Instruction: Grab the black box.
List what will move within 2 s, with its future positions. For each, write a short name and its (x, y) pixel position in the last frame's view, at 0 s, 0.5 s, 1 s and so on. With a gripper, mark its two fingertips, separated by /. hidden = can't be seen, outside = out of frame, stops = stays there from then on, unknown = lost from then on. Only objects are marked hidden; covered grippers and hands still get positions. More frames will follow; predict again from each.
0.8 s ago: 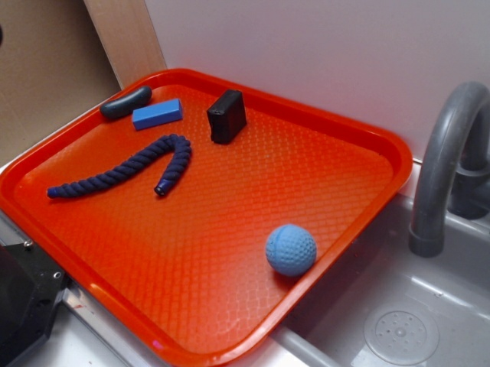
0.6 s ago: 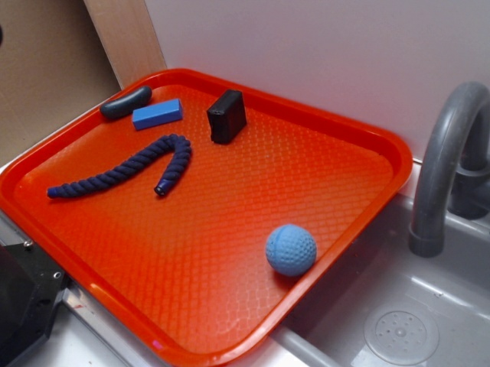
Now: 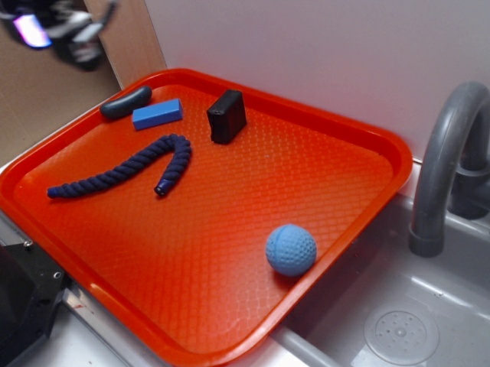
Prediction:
black box: (227, 116) (227, 116) (227, 116) (229, 117) (172, 69)
robot's right gripper: (46, 46)/(84, 63) (152, 83)/(201, 89) (195, 105)/(240, 112) (230, 120)/(263, 127) (202, 92)/(228, 96)

